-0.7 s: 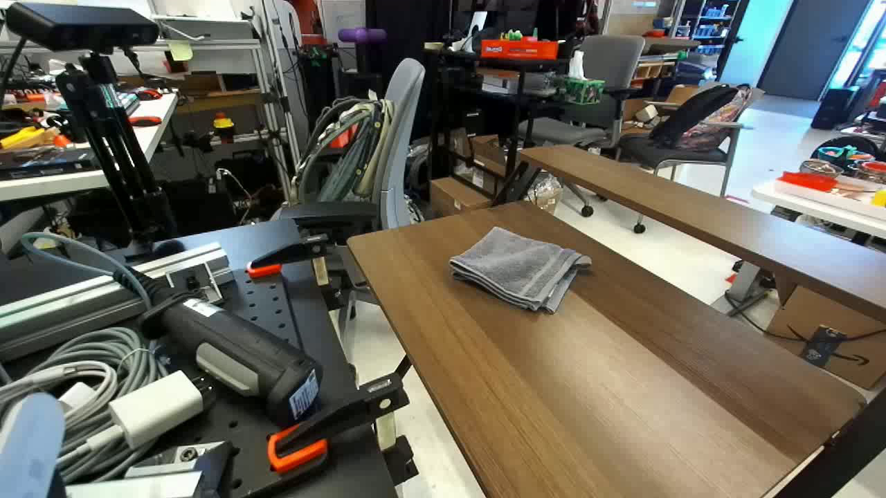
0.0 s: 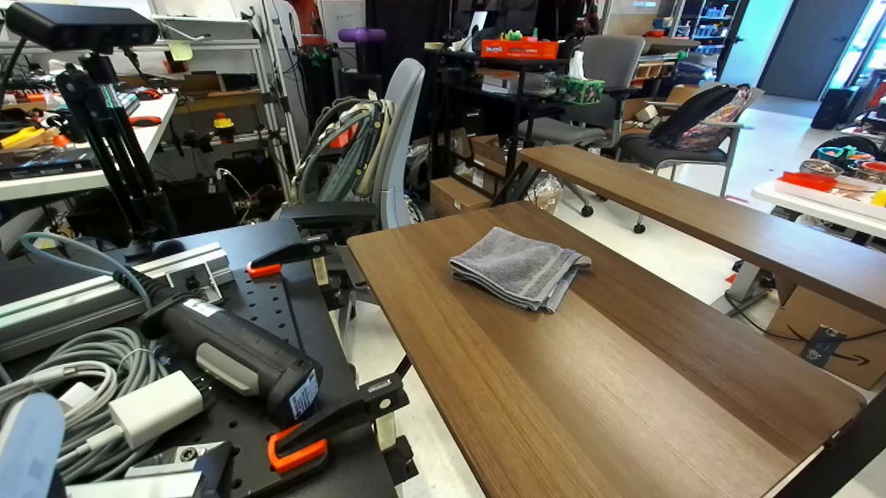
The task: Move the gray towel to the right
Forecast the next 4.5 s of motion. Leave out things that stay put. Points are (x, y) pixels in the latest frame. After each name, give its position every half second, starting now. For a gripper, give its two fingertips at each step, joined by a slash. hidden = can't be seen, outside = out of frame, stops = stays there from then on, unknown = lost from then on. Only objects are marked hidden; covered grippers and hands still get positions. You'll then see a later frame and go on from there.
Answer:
gray folded towel: (519, 267) (519, 267) (519, 267) (519, 267) (519, 267) (519, 267) (524, 270) (536, 279) (571, 312) (619, 354)
gripper: outside outside (490, 69)/(437, 67) (487, 157)/(455, 131) (491, 182)/(466, 154) (520, 229)/(498, 199) (534, 273)/(511, 242) (552, 292)/(527, 261) (588, 323)/(559, 288) (647, 371)/(609, 326)

